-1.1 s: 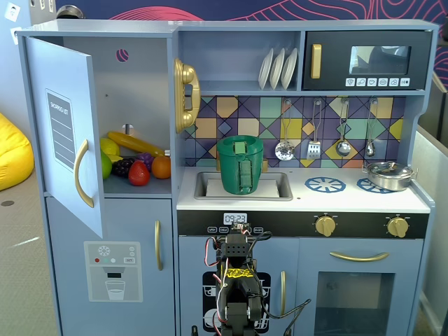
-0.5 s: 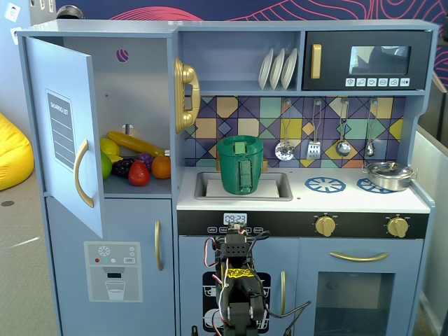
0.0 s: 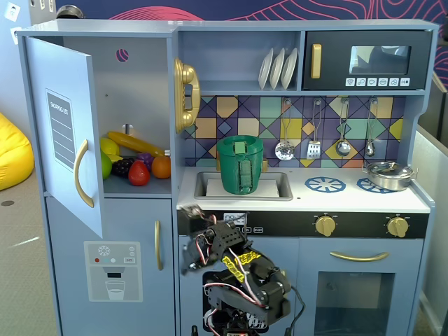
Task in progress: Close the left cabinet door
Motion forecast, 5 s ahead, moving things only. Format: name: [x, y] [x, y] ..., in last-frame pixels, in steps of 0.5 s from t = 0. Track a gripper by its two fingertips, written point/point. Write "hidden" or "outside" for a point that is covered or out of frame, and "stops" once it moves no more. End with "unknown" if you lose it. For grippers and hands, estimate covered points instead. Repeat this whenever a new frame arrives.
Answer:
blue cabinet door with shopping list: [65, 135] [65, 135] [65, 135] [66, 135] [66, 135] [81, 129] [97, 120] [102, 116] stops
gripper: [199, 281]/[198, 281] [142, 252]/[142, 252] [116, 238]/[116, 238] [88, 233]/[88, 233] [75, 224]/[75, 224] [97, 203]/[97, 203] [140, 180]/[140, 180] [160, 170]/[160, 170] [166, 194]/[166, 194] [228, 233]/[228, 233] [247, 288]/[247, 288]

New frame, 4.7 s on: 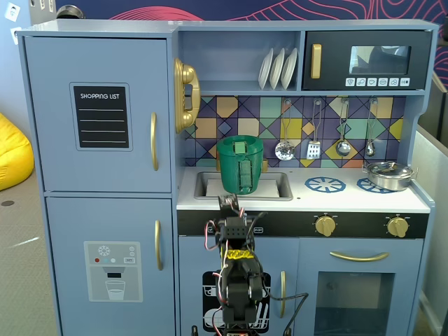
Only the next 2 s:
gripper: [244, 257]/[244, 257] [248, 301]/[248, 301] [247, 312]/[247, 312] [248, 312]/[247, 312] unknown

